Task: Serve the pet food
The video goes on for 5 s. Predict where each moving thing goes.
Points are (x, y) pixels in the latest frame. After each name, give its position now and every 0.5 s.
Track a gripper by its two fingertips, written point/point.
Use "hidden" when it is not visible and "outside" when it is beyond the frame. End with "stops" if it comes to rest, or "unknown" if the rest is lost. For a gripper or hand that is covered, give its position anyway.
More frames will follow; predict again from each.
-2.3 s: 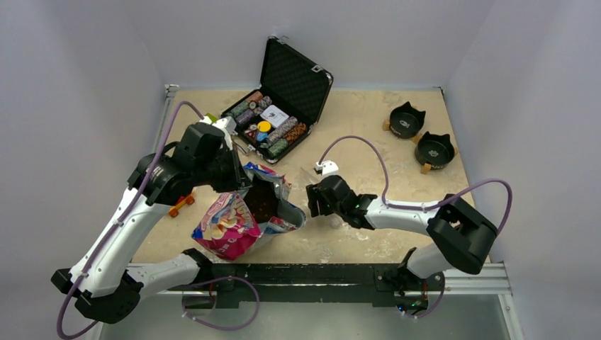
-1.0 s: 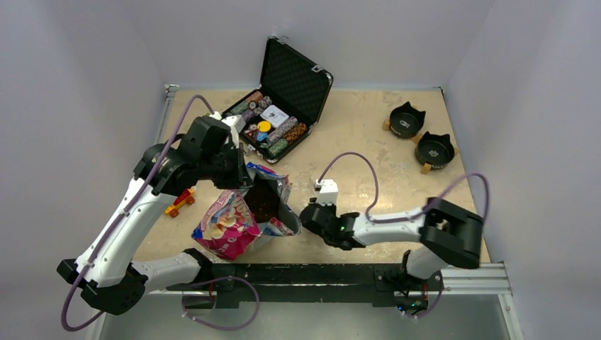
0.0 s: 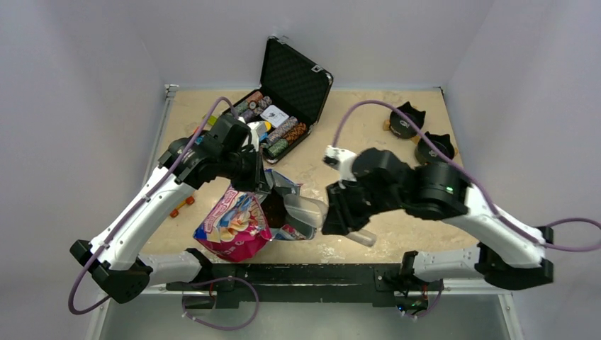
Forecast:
pink pet food bag: (251, 215) (260, 212) (264, 212) (267, 215) (265, 215) (262, 215) stops
clear plastic scoop: (321, 217) (313, 192) (303, 190) (294, 198) hidden hidden (295, 198) (297, 199) (302, 199) stops
robot's left gripper: (270, 190)/(270, 190) (271, 186)/(271, 186) (283, 187)/(283, 187) (292, 190)/(292, 190) (287, 190)/(287, 190) (271, 183)/(271, 183) stops
robot's right gripper: (323, 229)/(328, 225) (307, 195)/(313, 194) (303, 203)/(309, 202) (306, 210)/(312, 208) (279, 215)/(284, 214) (295, 214)/(297, 213) (297, 209)/(299, 209) (301, 205)/(304, 206) (309, 206)/(312, 207) stops

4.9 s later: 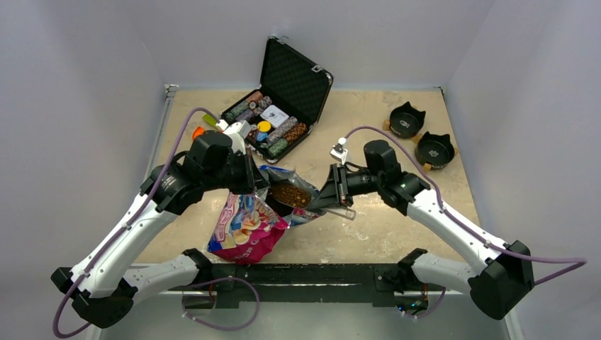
clear plastic scoop: (305, 200) (307, 201) (311, 203) (315, 203) (345, 169) (375, 134) (406, 132) (424, 145) (429, 154) (436, 152) (439, 152)
robot's left gripper: (269, 185)/(269, 185) (268, 184)/(268, 184) (263, 183)/(263, 183) (255, 181)/(255, 181) (253, 181)/(253, 181) (254, 184)/(254, 184) (256, 189)/(256, 189) stops
robot's right gripper: (310, 207)/(312, 209) (302, 205)/(303, 208) (315, 218)/(315, 220) (322, 212)/(322, 214) (347, 146)/(346, 148) (374, 121)/(373, 125) (402, 134)/(400, 138) (420, 144)/(418, 149) (424, 152)/(422, 157) (432, 146)/(430, 152) (435, 147)/(434, 153)

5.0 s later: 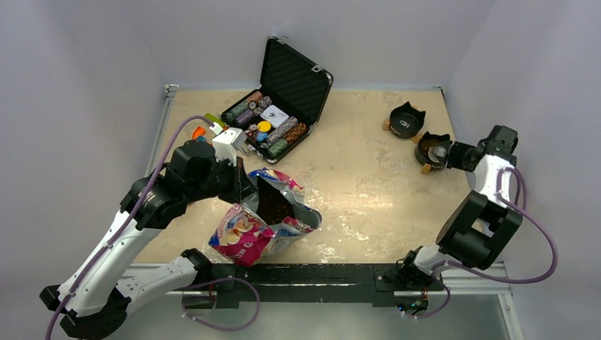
clear plastic scoop: (439, 152) (444, 148) (431, 142) (377, 178) (321, 216) (308, 210) hidden (294, 214) (295, 210) (298, 209) (302, 209)
robot's left gripper: (257, 188)/(257, 188) (258, 188)/(258, 188) (260, 186)/(260, 186) (270, 181)/(270, 181) (269, 184)/(269, 184) (273, 189)/(273, 189) (278, 194)/(278, 194) (277, 190)/(277, 190) (270, 188)/(270, 188) stops
robot's right gripper: (435, 147)/(433, 153) (438, 143)/(436, 149) (433, 141)/(432, 147) (346, 174)/(349, 175) (323, 225)/(327, 224) (304, 209)/(310, 207) (297, 224)/(303, 221) (279, 220)/(282, 219) (300, 218)/(302, 218) (302, 216)/(304, 217) (308, 217)/(309, 218)

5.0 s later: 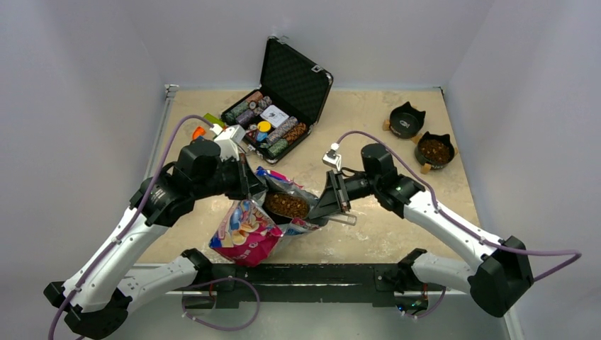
clear plastic scoop: (302, 209) (307, 209) (311, 200) (314, 190) (333, 134) (366, 104) (393, 106) (402, 122) (406, 127) (413, 122) (418, 116)
robot's left gripper: (267, 187)/(267, 187) (266, 186)/(266, 186) (263, 184)/(263, 184) (255, 179)/(255, 179) (254, 180)/(254, 180) (250, 182)/(250, 182) stops
robot's right gripper: (310, 218)/(311, 219) (316, 217)/(316, 219) (319, 218)/(319, 219) (325, 203)/(324, 204) (337, 138)/(336, 142) (367, 107)/(366, 111) (390, 106)/(389, 111) (398, 123)/(397, 128) (400, 127)/(399, 133) (405, 119)/(404, 125) (411, 113)/(410, 118)

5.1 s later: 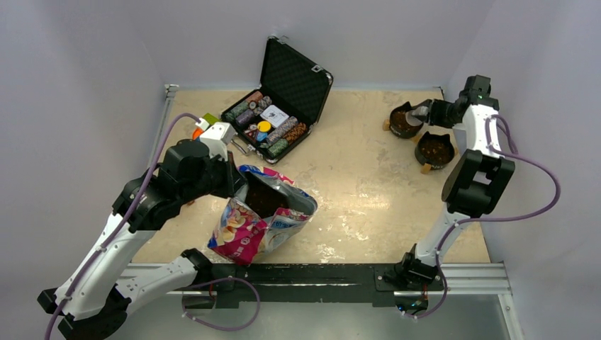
clear plastic scoop: (420, 115) (390, 148) (360, 182) (332, 205) (309, 213) hidden (287, 215) (293, 214) (296, 212) stops
robot's left gripper: (247, 180)/(247, 180) (253, 181)/(253, 181) (270, 184)/(270, 184) (281, 188)/(281, 188) (278, 190)/(278, 190) (274, 197)/(274, 197) (266, 191)/(266, 191) (263, 189)/(263, 189) stops
robot's right gripper: (413, 110)/(412, 116) (382, 155)/(383, 160) (353, 201)/(354, 202) (337, 215)/(340, 216) (309, 211)/(315, 209) (287, 230)/(293, 227) (292, 224)/(293, 224) (298, 220)/(300, 221) (306, 218)/(306, 220) (302, 216)/(302, 218) (298, 215)/(298, 218)

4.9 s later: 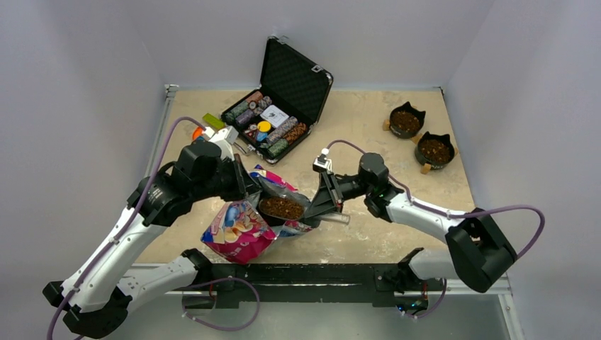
clear plastic scoop: (297, 210) (303, 213) (310, 215) (320, 203) (339, 149) (363, 112) (394, 117) (410, 128) (411, 132) (414, 131) (419, 127)
robot's left gripper: (260, 188)/(260, 188) (255, 187)/(255, 187) (257, 187)/(257, 187) (256, 184)/(256, 184) (253, 183)/(253, 183) (251, 183)/(251, 183) (243, 182)/(243, 182) stops
robot's right gripper: (304, 217)/(304, 220) (294, 214)/(295, 217) (313, 221)/(313, 223) (328, 219)/(328, 221) (344, 153)/(343, 156) (364, 112)/(362, 116) (397, 113)/(395, 117) (405, 128)/(404, 133) (406, 132)/(405, 137) (410, 129)/(409, 134) (413, 123)/(414, 129)

